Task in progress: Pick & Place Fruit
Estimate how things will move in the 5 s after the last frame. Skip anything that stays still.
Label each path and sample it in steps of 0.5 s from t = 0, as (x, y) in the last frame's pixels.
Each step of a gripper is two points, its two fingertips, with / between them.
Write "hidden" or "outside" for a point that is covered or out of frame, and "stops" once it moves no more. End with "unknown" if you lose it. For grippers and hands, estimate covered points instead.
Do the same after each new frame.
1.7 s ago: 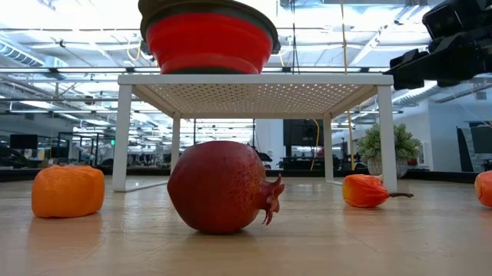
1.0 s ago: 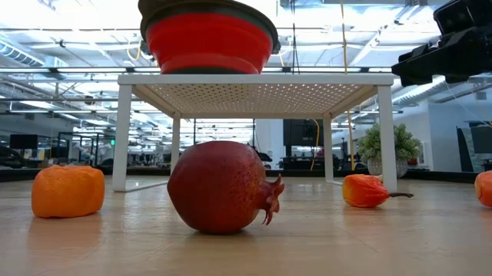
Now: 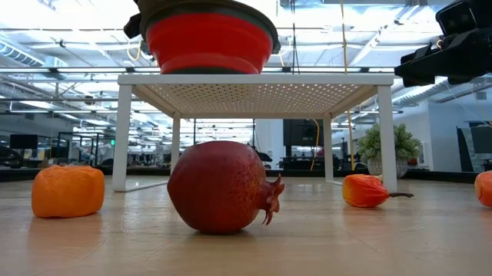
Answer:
robot's left gripper: (198, 46)/(204, 41) (198, 48)/(203, 43) (196, 50)/(205, 40) (191, 24)/(200, 10) outside outside (104, 5)/(101, 3) (105, 63)/(102, 62) (118, 113)/(96, 109) (123, 114)/(89, 105) (116, 167)/(65, 189)

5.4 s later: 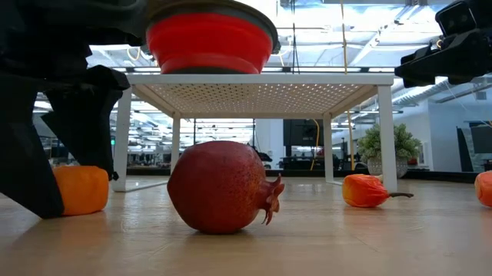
orange toy fruit: (74, 191) (67, 178) (62, 171) hidden hidden hidden hidden hidden hidden hidden hidden
robot's left gripper: (114, 185)/(65, 215) (102, 192)/(68, 211) (119, 105)/(91, 93) outside outside outside outside outside outside outside outside

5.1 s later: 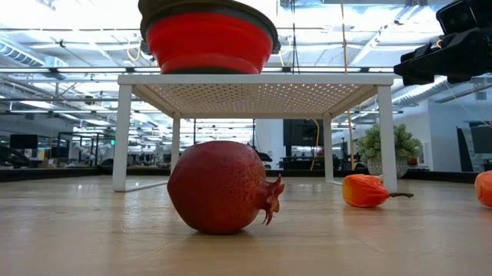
robot's left gripper: outside outside outside (230, 8)/(239, 2) (228, 33)/(236, 25) (245, 30)/(253, 24) (243, 51)/(251, 47) (242, 53)/(250, 48) (239, 47)/(250, 38) outside outside

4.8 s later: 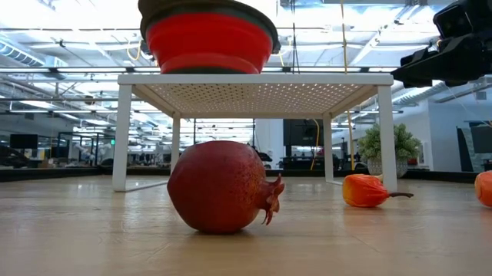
robot's left gripper: outside outside outside (256, 31)/(242, 17) (232, 109)/(195, 107) (255, 116)/(232, 106) (250, 158)/(229, 172) (251, 192)/(230, 224) (243, 198)/(226, 219) outside outside

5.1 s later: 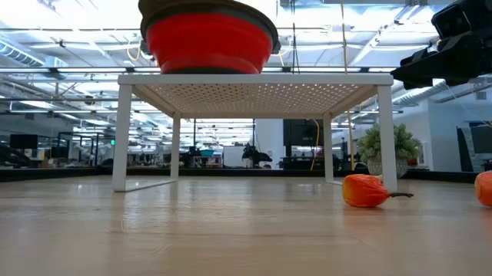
robot's left gripper: outside outside outside outside outside outside outside (209, 14)/(217, 8) (195, 40)/(203, 30) (177, 54)/(187, 42) (178, 56)/(189, 43)

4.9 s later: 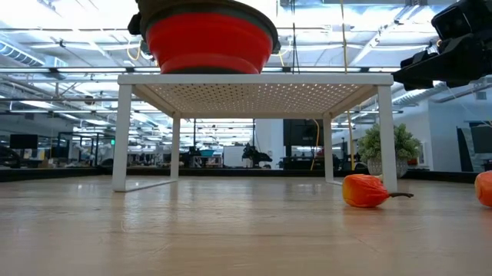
robot's left gripper: (178, 56)/(189, 44) (185, 49)/(196, 34) (187, 54)/(198, 39) (186, 63)/(197, 49) (185, 65)/(197, 47) (182, 51)/(194, 24) (189, 31)/(198, 11) outside outside outside (142, 26)/(142, 25)
robot's right gripper: (406, 73)/(393, 77) (406, 73)/(393, 77) (406, 73)/(393, 77) (407, 77)/(394, 80) (406, 77)/(394, 80) (406, 77)/(394, 80) (407, 77)/(394, 80) (407, 85)/(395, 88) (408, 90)/(396, 93) (428, 49)/(408, 58) outside/(445, 7)

